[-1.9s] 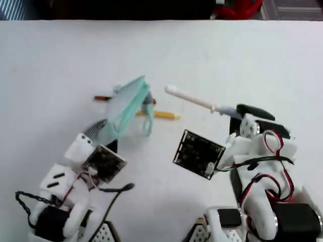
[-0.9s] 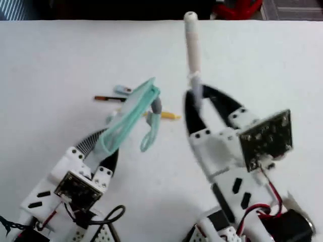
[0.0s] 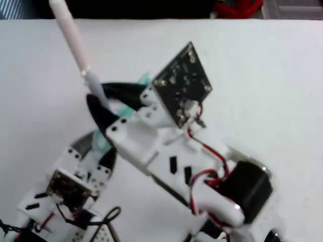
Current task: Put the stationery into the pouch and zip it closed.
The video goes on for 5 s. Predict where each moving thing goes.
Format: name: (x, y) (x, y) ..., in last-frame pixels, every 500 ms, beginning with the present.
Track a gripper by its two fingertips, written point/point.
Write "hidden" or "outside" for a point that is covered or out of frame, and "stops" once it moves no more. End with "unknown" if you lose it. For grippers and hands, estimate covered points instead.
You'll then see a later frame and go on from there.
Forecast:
teal mesh zipper pouch: (123, 115) (117, 112) (117, 99) (123, 101) (126, 103) (129, 105) (138, 109) (139, 109) (150, 114) (148, 112) (145, 109)
pink and lavender pen: (83, 55) (83, 73) (123, 83) (156, 97) (175, 110) (184, 123) (183, 120) (179, 126) (174, 128) (170, 129) (163, 126)
left gripper: (100, 130)/(114, 139) (96, 128)/(110, 136) (99, 110)/(114, 119) (107, 110)/(119, 124) (111, 111)/(122, 126) (113, 113)/(124, 128) (123, 118)/(131, 134) (123, 118)/(131, 134) (133, 121)/(139, 139) (131, 120)/(138, 140) (128, 118)/(136, 137)
right gripper: (88, 94)/(101, 84) (95, 96)/(106, 87) (136, 100)/(144, 91) (175, 113)/(180, 104) (199, 122)/(202, 112) (212, 129)/(213, 118) (209, 127)/(211, 115) (206, 131)/(207, 119) (197, 131)/(199, 120) (194, 131)/(196, 119) (182, 129)/(185, 118)

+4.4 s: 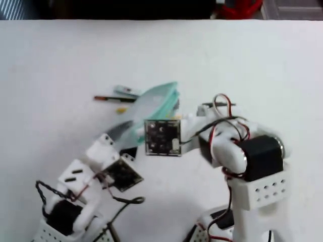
teal mesh zipper pouch: (149, 112) (146, 110) (142, 106) (135, 101) (127, 100) (131, 109) (135, 111) stops
pink and lavender pen: (172, 129) (164, 131) (158, 104) (145, 80) (108, 68) (98, 63) (109, 70) (135, 102) (133, 89) stops
left gripper: (132, 120)/(139, 140) (130, 119)/(137, 139) (124, 115)/(133, 131) (115, 112)/(127, 125) (103, 118)/(118, 128) (112, 123)/(125, 132) (114, 123)/(128, 132) stops
right gripper: (196, 130)/(198, 119) (186, 133)/(188, 121) (167, 116)/(175, 106) (143, 100)/(156, 92) (103, 94)/(118, 86) (97, 89)/(109, 81) (108, 90)/(120, 85) (123, 113)/(139, 106) (121, 110)/(140, 91) (121, 107)/(148, 84) (113, 86)/(146, 67)

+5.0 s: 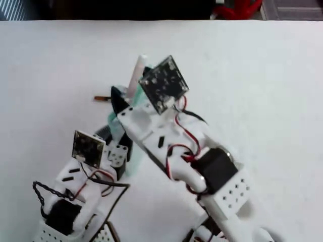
teal mesh zipper pouch: (136, 112) (135, 112) (135, 112) (141, 112) (141, 112) (131, 107) (122, 102) (112, 97) (71, 93) (62, 95) (60, 97)
pink and lavender pen: (133, 88) (123, 98) hidden hidden hidden hidden hidden hidden hidden hidden hidden
left gripper: (114, 124)/(129, 132) (114, 124)/(129, 132) (114, 124)/(129, 133) (116, 125)/(133, 137) (116, 125)/(133, 137) (107, 121)/(125, 128) (99, 117)/(117, 120) (90, 114)/(108, 112) (55, 114)/(71, 111) (49, 118)/(64, 115) (47, 120)/(61, 117)
right gripper: (113, 86)/(146, 67) (107, 87)/(113, 83) (106, 105)/(112, 100) (110, 105)/(115, 100) (110, 105)/(115, 101) (136, 104)/(142, 99) (162, 102)/(169, 97) (188, 100)/(196, 96) (157, 115)/(164, 103) (145, 115)/(150, 103) (142, 117)/(146, 104)

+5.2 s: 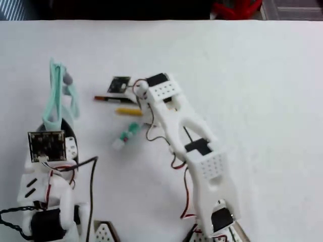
teal mesh zipper pouch: (60, 97) (61, 98) (61, 98) (79, 102) (108, 109) (138, 116) (150, 117) (149, 115) (148, 114) (148, 114) (151, 115)
yellow pen: (148, 114) (147, 116) (146, 117) (153, 105) (164, 85) (175, 65) (168, 62) (148, 70) (136, 74) (129, 75) (138, 90)
left gripper: (47, 120)/(62, 118) (48, 121)/(62, 118) (48, 121)/(62, 118) (64, 122)/(79, 120) (90, 123)/(107, 123) (116, 125)/(135, 125) (127, 125)/(146, 127) (129, 124)/(145, 128) (129, 124)/(144, 129) (128, 124)/(143, 129) (127, 124)/(144, 132)
right gripper: (143, 118)/(147, 105) (142, 118)/(145, 109) (141, 118)/(144, 112) (149, 110)/(153, 104) (161, 98)/(169, 92) (173, 85)/(185, 79) (166, 84)/(178, 79) (145, 92)/(156, 86) (132, 96)/(143, 90) (126, 97)/(137, 91) (133, 106)/(143, 100)

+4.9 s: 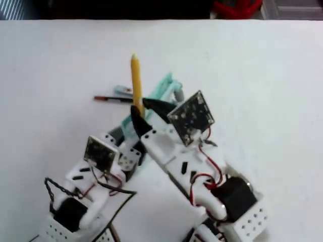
teal mesh zipper pouch: (151, 115) (151, 114) (151, 114) (152, 114) (155, 115) (121, 110) (79, 103) (36, 100) (4, 112) (2, 115) (4, 113)
yellow pen: (138, 88) (138, 93) hidden hidden hidden hidden hidden hidden (3, 125) (1, 127) (4, 125)
left gripper: (128, 124)/(145, 132) (125, 124)/(143, 134) (125, 124)/(144, 134) (126, 124)/(146, 134) (130, 124)/(149, 135) (100, 123)/(119, 129) (62, 120)/(81, 122) (25, 121)/(43, 118) (0, 130)/(16, 126) (0, 132)/(12, 128) (2, 131)/(15, 127)
right gripper: (133, 105)/(143, 99) (134, 109)/(151, 98) (138, 107)/(164, 88) (140, 106)/(166, 87) (139, 108)/(161, 91) (144, 109)/(162, 94) (150, 110)/(165, 98) (149, 114)/(161, 103) (126, 128)/(133, 115) (121, 137)/(124, 123) (124, 141)/(123, 128)

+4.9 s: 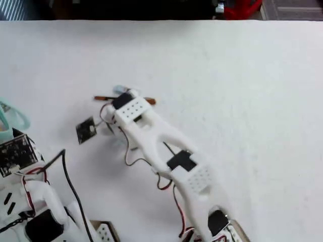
teal mesh zipper pouch: (2, 115) (15, 107) (29, 99) (63, 102) (122, 114) (148, 121) (145, 121) stops
yellow pen: (1, 127) (15, 121) (29, 115) hidden hidden hidden hidden hidden hidden hidden hidden
green and white glue stick: hidden hidden (132, 131) hidden (197, 70) (174, 77) (137, 90) (130, 94) (124, 93) (126, 96) (134, 90)
left gripper: (0, 132)/(12, 128) (11, 127)/(25, 123) (22, 122)/(38, 118) (47, 118)/(64, 111) (101, 124)/(118, 121) (128, 129)/(147, 132) (126, 129)/(147, 135) (122, 129)/(146, 139) stops
right gripper: (124, 142)/(123, 129) (125, 139)/(125, 127) (126, 136)/(126, 126) (147, 109)/(154, 100) (176, 84)/(191, 77) (166, 83)/(184, 76) (129, 96)/(146, 87) (121, 99)/(138, 90) (117, 99)/(133, 89) (119, 100)/(134, 91) (126, 94)/(141, 85)

